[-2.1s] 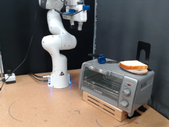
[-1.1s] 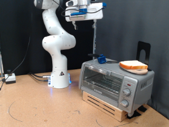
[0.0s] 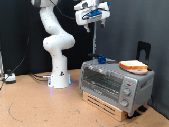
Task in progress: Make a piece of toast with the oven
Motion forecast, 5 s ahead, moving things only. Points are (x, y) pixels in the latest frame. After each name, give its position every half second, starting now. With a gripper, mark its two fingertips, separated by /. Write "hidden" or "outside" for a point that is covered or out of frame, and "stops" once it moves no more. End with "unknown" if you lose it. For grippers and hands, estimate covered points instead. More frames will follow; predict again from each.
glass oven door with grey handle: (101, 83) (101, 83) (101, 83) (101, 83) (101, 83) (101, 83) (101, 83) (101, 83) (100, 83) (99, 84) (97, 85)
gripper: (90, 32)/(102, 28) (91, 38)/(102, 31) (91, 43)/(102, 37) (90, 54)/(101, 48) (90, 60)/(100, 54) (87, 63)/(97, 56) (84, 68)/(94, 62) (83, 73)/(93, 67) (80, 74)/(91, 68) (76, 75)/(88, 70) (72, 77)/(84, 72)

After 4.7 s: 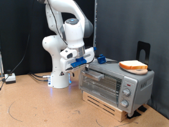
glass oven door with grey handle: (98, 85) (97, 86) (96, 87) (95, 88) (95, 90) (94, 90) (94, 90) (94, 91) (93, 91) (93, 92) (91, 95)
gripper: (74, 76)/(86, 71) (70, 78)/(83, 74) (66, 83)/(80, 79) (68, 89)/(82, 85) (71, 91)/(85, 86) (75, 89)/(89, 84) (72, 91)/(86, 87) (72, 92)/(87, 88) (73, 91)/(88, 86) (72, 93)/(87, 89) (70, 96)/(84, 91)

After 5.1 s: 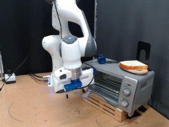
glass oven door with grey handle: (91, 95) (89, 100) (88, 104) (88, 105) stops
gripper: (68, 97)/(83, 92) (61, 105)/(77, 101) (60, 113)/(76, 109) (59, 115)/(75, 112) (58, 112)/(73, 108) (64, 106)/(78, 98) (69, 91)/(80, 80) (70, 83)/(81, 72) (83, 71)/(86, 58) (86, 63)/(87, 52) (96, 49)/(91, 42)

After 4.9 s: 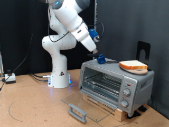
gripper: (95, 52)/(91, 45) (97, 40)/(91, 35) (96, 35)/(91, 30) (97, 40)/(92, 36) (97, 48)/(93, 44) (98, 53)/(95, 49) (99, 57)/(95, 52) (102, 59)/(98, 54) (103, 60)/(99, 55) (104, 63)/(100, 58) (105, 62)/(101, 58)

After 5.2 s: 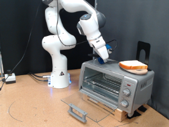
gripper: (105, 61)/(102, 58) (106, 61)/(104, 59) (106, 61)/(104, 59) (106, 62)/(103, 59) (106, 62)/(102, 59) (105, 62)/(102, 58) (105, 62)/(102, 58) (105, 62)/(102, 59) (105, 61)/(103, 59) (104, 59)/(102, 57) (104, 57)/(101, 55)

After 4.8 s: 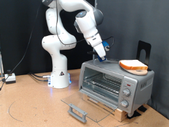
black spatula with blue grip block: (103, 57) (104, 54) (105, 51) (96, 53) (91, 54) (89, 56) (90, 59) (93, 62) (99, 61) stops
gripper: (103, 59)/(101, 56) (105, 55)/(102, 53) (105, 53)/(102, 51) (97, 54)/(96, 52) (90, 55)/(89, 53) (87, 57)/(87, 55) (87, 61)/(88, 58) (92, 63)/(92, 60) (99, 62)/(98, 59) stops

